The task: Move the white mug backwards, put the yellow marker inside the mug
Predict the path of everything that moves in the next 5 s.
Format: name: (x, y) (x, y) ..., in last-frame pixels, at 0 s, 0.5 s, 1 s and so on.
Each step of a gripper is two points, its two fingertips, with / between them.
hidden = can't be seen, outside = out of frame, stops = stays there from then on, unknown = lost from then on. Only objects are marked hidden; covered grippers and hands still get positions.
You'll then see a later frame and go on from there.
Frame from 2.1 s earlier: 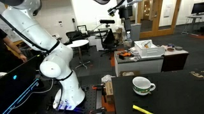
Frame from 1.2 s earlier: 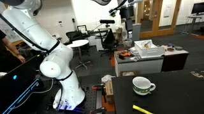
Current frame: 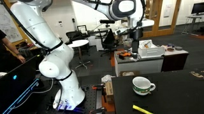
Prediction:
gripper: (136, 58)/(137, 53) (135, 64)/(136, 59) (137, 73)/(138, 67) (136, 77)/(138, 70) (138, 80)/(139, 74) (144, 88)/(143, 80) (149, 90)/(145, 81) (145, 91)/(141, 81) (144, 93)/(140, 83) (146, 95)/(141, 85) (147, 95)/(142, 85)

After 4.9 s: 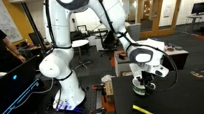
white mug with green band: (143, 86) (143, 86) (143, 86) (143, 85) (143, 85) (143, 84) (144, 84) (148, 84) (151, 84) (154, 85) (157, 86)
gripper: (147, 95)/(142, 85) (146, 95)/(141, 85) (144, 93)/(142, 89) (144, 91)/(144, 90) (144, 91)/(144, 90) (145, 90)/(144, 89) (146, 89)/(145, 88) (149, 88)/(149, 87) (153, 89)/(152, 87) (157, 89)/(156, 88) (159, 92)/(159, 91)

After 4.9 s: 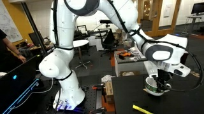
white mug with green band: (157, 86) (160, 88) (164, 91) (166, 92) (167, 93) stops
gripper: (159, 92)/(158, 90) (161, 94)/(161, 93) (167, 97)/(166, 95) (168, 99)/(167, 97) (170, 101)/(169, 99) (174, 103)/(171, 93) (171, 97)/(169, 86) (157, 90)/(158, 80) (146, 90)/(151, 81) (144, 91)/(149, 82) (148, 95)/(153, 86)

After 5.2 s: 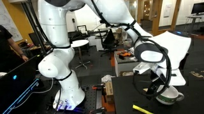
yellow marker: (143, 111) (143, 111) (143, 111) (143, 111) (143, 111) (143, 111) (143, 111) (144, 110) (144, 108) (145, 106) (151, 102)
gripper: (149, 99)/(155, 89) (150, 105)/(156, 95) (151, 110)/(155, 99) (152, 112)/(156, 101) outside/(158, 105) outside/(152, 107) outside/(150, 110) outside/(149, 112) (148, 113)/(149, 110) (148, 110)/(149, 108) (156, 106)/(157, 103)

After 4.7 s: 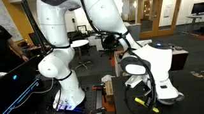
yellow marker: (147, 105) (154, 99) (158, 92) (160, 86) (160, 81) (163, 81) (168, 83) (172, 85) (176, 88) (174, 91) (169, 93)
gripper: (151, 109)/(152, 107) (159, 102)/(160, 99) (163, 94)/(163, 91) (165, 88)/(166, 86) (165, 82)/(165, 80) (168, 81)/(168, 79) (172, 83)/(172, 81) (177, 85)/(177, 83) (182, 87)/(182, 86) (185, 89)/(184, 87) (184, 90)/(183, 84)

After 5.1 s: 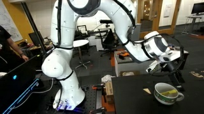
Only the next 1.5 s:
gripper: (183, 90)/(183, 83) (180, 90)/(181, 82) (173, 91)/(176, 82) (168, 90)/(168, 80)

